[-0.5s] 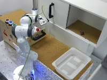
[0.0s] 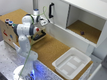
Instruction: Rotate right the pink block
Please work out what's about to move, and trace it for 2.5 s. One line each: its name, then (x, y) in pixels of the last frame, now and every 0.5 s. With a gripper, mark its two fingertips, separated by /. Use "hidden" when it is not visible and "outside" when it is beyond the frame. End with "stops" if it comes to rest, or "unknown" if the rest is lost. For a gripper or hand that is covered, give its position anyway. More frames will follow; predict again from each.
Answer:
robot gripper: (35, 31)/(40, 29) (37, 30)/(39, 29) (36, 29)/(39, 28) (36, 29)/(39, 29) (36, 29)/(38, 30) (35, 29)/(37, 30)

